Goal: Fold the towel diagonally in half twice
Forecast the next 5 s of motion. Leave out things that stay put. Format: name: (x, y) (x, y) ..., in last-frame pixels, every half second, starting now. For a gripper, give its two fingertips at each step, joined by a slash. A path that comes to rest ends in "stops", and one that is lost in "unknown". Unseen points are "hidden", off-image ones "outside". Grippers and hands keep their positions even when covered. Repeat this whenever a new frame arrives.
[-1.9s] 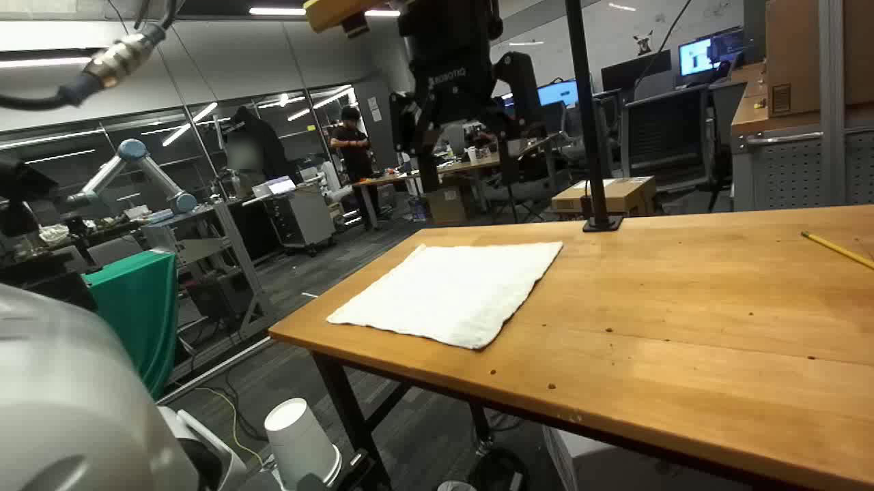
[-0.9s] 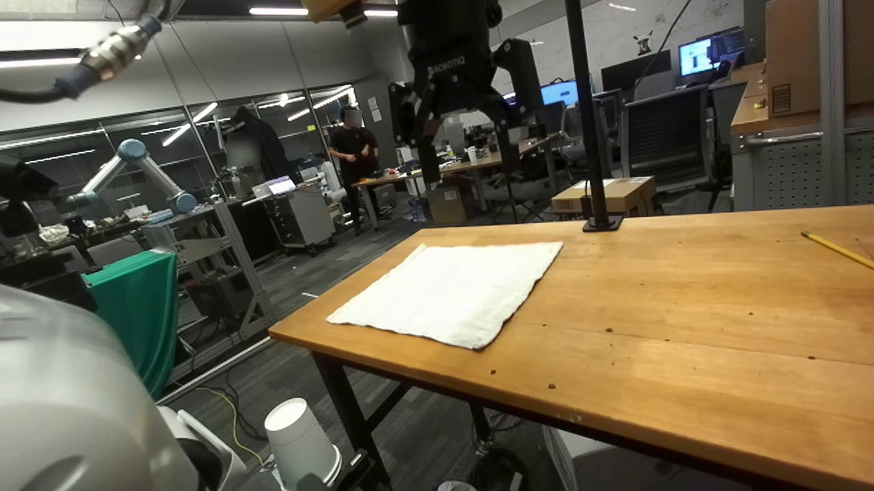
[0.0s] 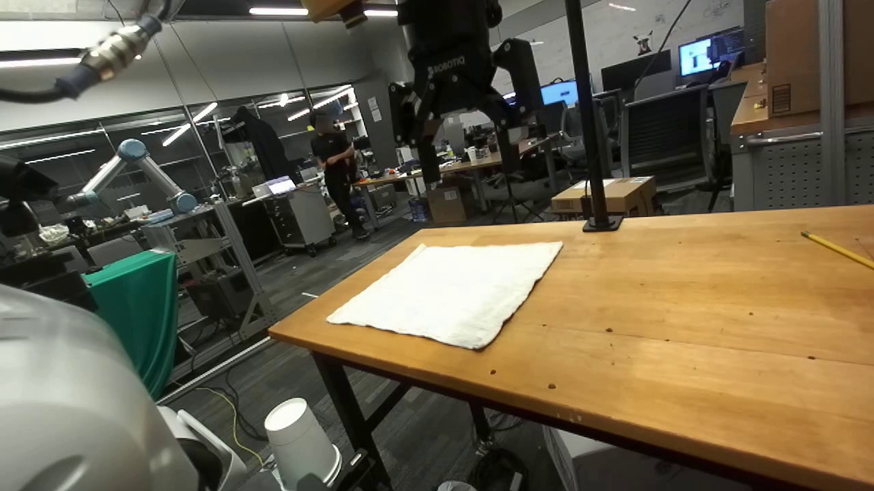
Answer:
gripper: (516, 171)/(440, 182) (516, 171)/(440, 182) (516, 171)/(440, 182) (520, 178)/(446, 189) (517, 166)/(459, 175) (463, 242)/(416, 238) (428, 238)/(388, 239) (443, 269)/(405, 269) (464, 308)/(424, 302) (482, 336)/(442, 324) (491, 343)/(454, 331)

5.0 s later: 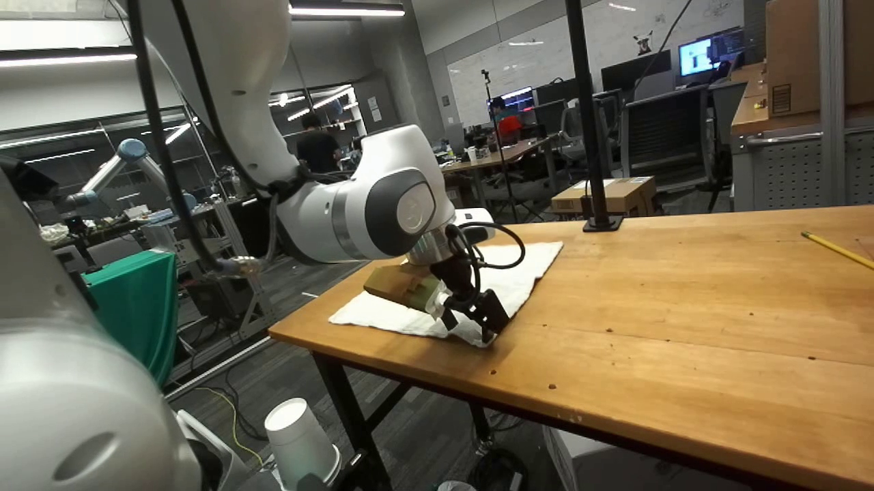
white towel: (449, 289) (449, 288) (447, 286) (436, 282) (434, 278) (432, 270) stops
gripper: (491, 343)/(454, 331) (471, 339)/(457, 335) (454, 322)/(452, 322) (433, 276)/(432, 276) (421, 263)/(420, 264) (410, 246)/(409, 247) (405, 235)/(404, 235) (414, 239)/(396, 243) (431, 238)/(402, 242) (467, 232)/(435, 235) (511, 204)/(477, 214)

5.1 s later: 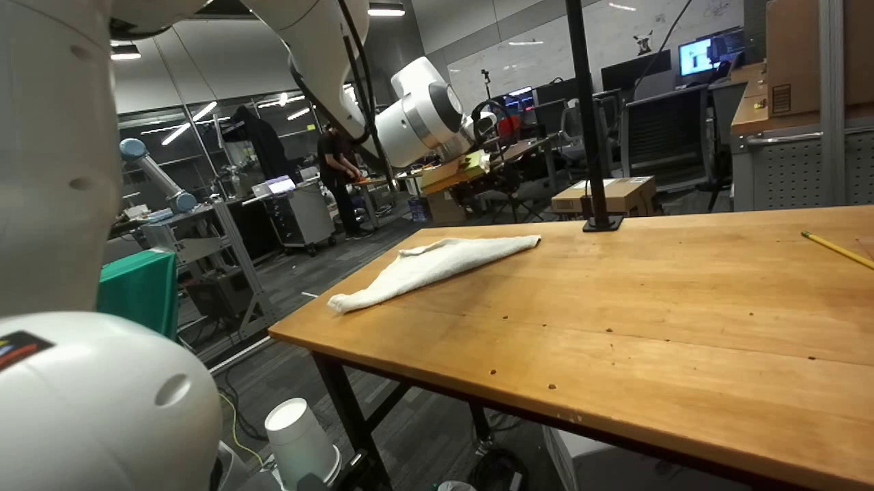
white towel: (429, 265) (429, 265) (429, 265) (429, 265) (429, 265) (427, 266) (424, 267) (420, 267) (411, 270) (401, 274) (391, 277)
gripper: (516, 206)/(482, 216) (513, 218)/(480, 227) (511, 222)/(480, 230) (538, 220)/(507, 229) (549, 238)/(518, 245) (531, 244)/(516, 247) (499, 246)/(498, 246) (462, 236)/(461, 236) (422, 233)/(422, 233) (392, 246)/(392, 246) (370, 242)/(370, 242)

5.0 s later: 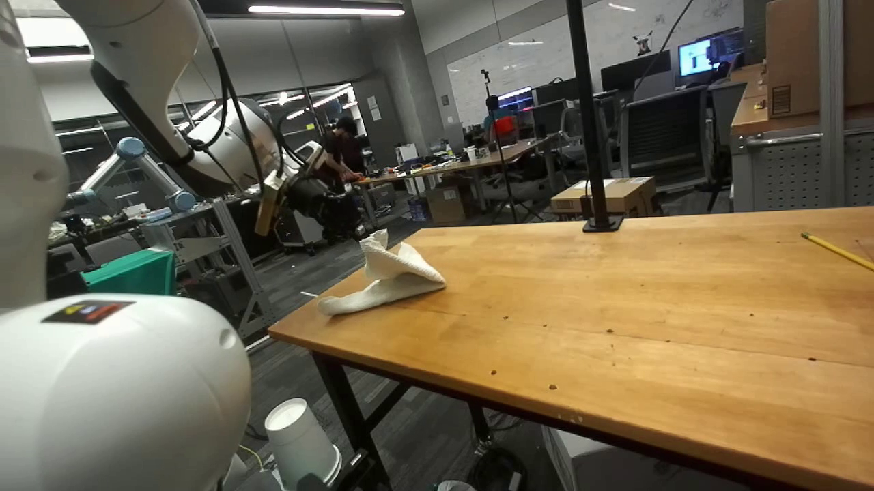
white towel: (391, 277) (385, 276) (384, 278) (383, 280) (382, 282) (382, 284) (381, 285) stops
gripper: (370, 242)/(370, 242) (354, 228)/(354, 229) (339, 227)/(339, 227) (336, 236)/(336, 236) (347, 263)/(346, 263) (336, 297)/(336, 297) (331, 307)/(322, 303) (341, 298)/(321, 284) (353, 298)/(333, 281) (370, 284)/(355, 267) (369, 280)/(353, 263)

